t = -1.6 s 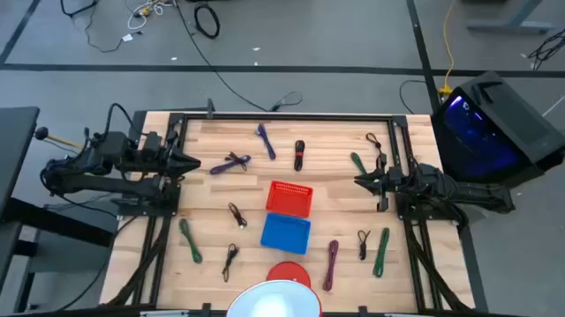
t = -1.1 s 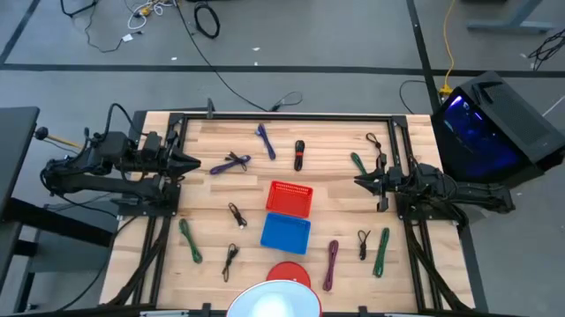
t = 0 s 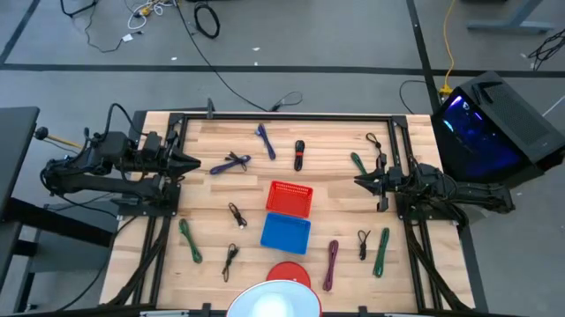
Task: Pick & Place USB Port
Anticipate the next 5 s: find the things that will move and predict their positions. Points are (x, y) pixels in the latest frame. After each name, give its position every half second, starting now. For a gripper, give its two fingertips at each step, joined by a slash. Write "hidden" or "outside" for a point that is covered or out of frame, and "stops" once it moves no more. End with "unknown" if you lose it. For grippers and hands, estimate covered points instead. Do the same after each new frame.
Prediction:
robot's left gripper: (203, 162)/(202, 165) (203, 162)/(202, 165) (198, 151)/(197, 154) (208, 141)/(209, 143) (229, 149)/(230, 151) (230, 148)/(232, 153) (238, 159)/(237, 170) (243, 158)/(242, 169) (243, 156)/(243, 162) (245, 155)/(245, 156) (267, 178)/(267, 179)
robot's right gripper: (355, 181)/(355, 178) (355, 181)/(355, 178) (355, 180)/(355, 177) (363, 165)/(363, 162) (368, 159)/(368, 157) (353, 166)/(354, 164) stops

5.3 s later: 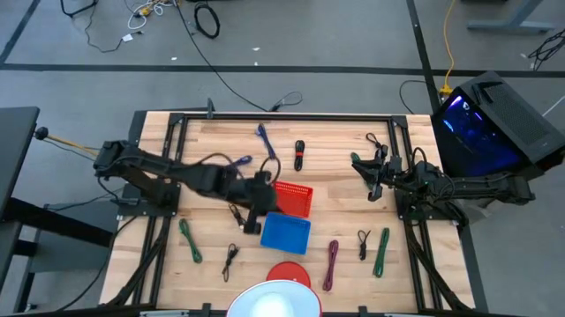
thin black USB cable: (276, 209) (284, 231) (286, 234) stops
robot's left gripper: (279, 209)/(278, 210) (287, 232)/(287, 233) (287, 233)/(287, 234) (290, 226)/(288, 236) (270, 201)/(269, 212) (241, 206)/(236, 215) (242, 216)/(236, 224) (238, 213)/(233, 221) (235, 216)/(234, 217) (241, 208)/(240, 209) (276, 225)/(276, 227)

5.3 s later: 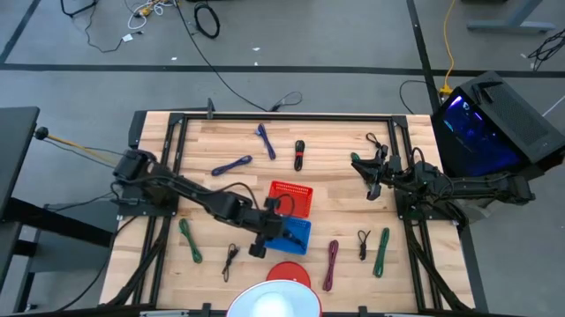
robot's left gripper: (282, 234)/(282, 235) (288, 227)/(286, 234) (278, 214)/(276, 226) (232, 228)/(237, 236) (221, 256)/(229, 261) (227, 261)/(236, 265) (223, 266)/(232, 270) (227, 263)/(232, 266) (221, 251)/(222, 252) (260, 222)/(260, 223) (281, 229)/(281, 231)

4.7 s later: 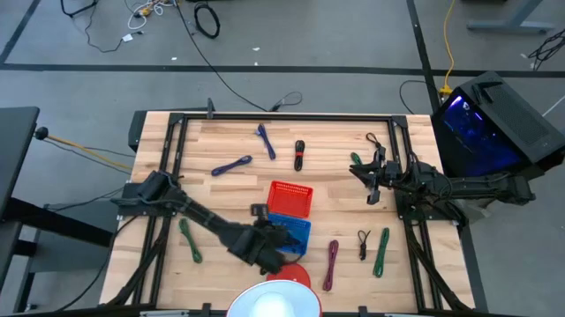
robot's left gripper: (273, 225)/(273, 226) (284, 233)/(284, 234) (285, 227)/(285, 234) (287, 207)/(288, 217) (287, 162)/(292, 168) (296, 151)/(302, 154) (293, 156)/(300, 159) (296, 151)/(304, 154) (296, 155)/(304, 157) (300, 153)/(308, 156) (312, 135)/(319, 140)
robot's right gripper: (349, 169)/(349, 166) (349, 170)/(349, 167) (349, 170)/(349, 167) (348, 170)/(349, 167) (349, 170)/(349, 167) (349, 170)/(349, 167) (349, 171)/(349, 168) (349, 171)/(349, 168) (349, 171)/(349, 168) (349, 171)/(349, 168) (343, 155)/(344, 152)

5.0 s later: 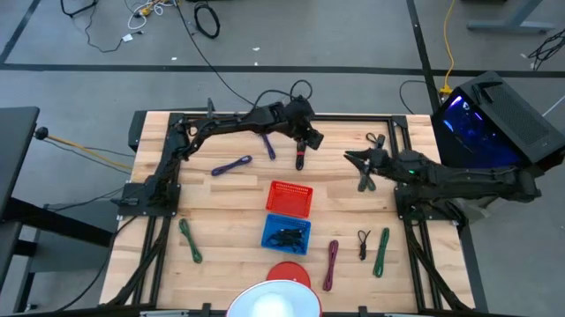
robot's left gripper: (312, 135)/(319, 140) (290, 137)/(297, 144) (289, 147)/(294, 156) (276, 148)/(280, 158) (291, 150)/(295, 160) (272, 150)/(276, 160) (258, 152)/(264, 160) (261, 155)/(266, 164) (262, 158)/(268, 167) stops
robot's right gripper: (343, 155)/(344, 152) (328, 146)/(329, 144) (359, 136)/(361, 133) (352, 140)/(358, 135) (335, 147)/(339, 141) (329, 155)/(332, 148) (311, 156)/(315, 150) (298, 156)/(302, 152) (299, 158)/(305, 156) (298, 158)/(301, 157) (302, 152)/(302, 152)

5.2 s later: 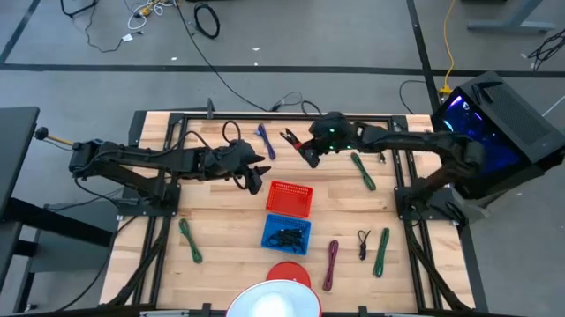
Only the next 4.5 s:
black cable with red strap: (296, 144) (297, 151) (295, 157) (291, 162) (287, 169) (285, 183) (292, 228) (293, 236) stops
robot's left gripper: (266, 158)/(271, 167) (280, 146)/(283, 157) (292, 151)/(294, 163) (293, 150)/(294, 162) (293, 152)/(293, 155) (287, 184)/(287, 187) (286, 227)/(287, 230) (292, 232)/(292, 235) (293, 231)/(293, 234) (292, 225)/(293, 237)
robot's right gripper: (302, 147)/(302, 147) (305, 153)/(305, 153) (297, 159)/(297, 159) (296, 160)/(296, 160) (294, 161)/(294, 161) (319, 149)/(320, 144) (331, 137)/(333, 131) stops

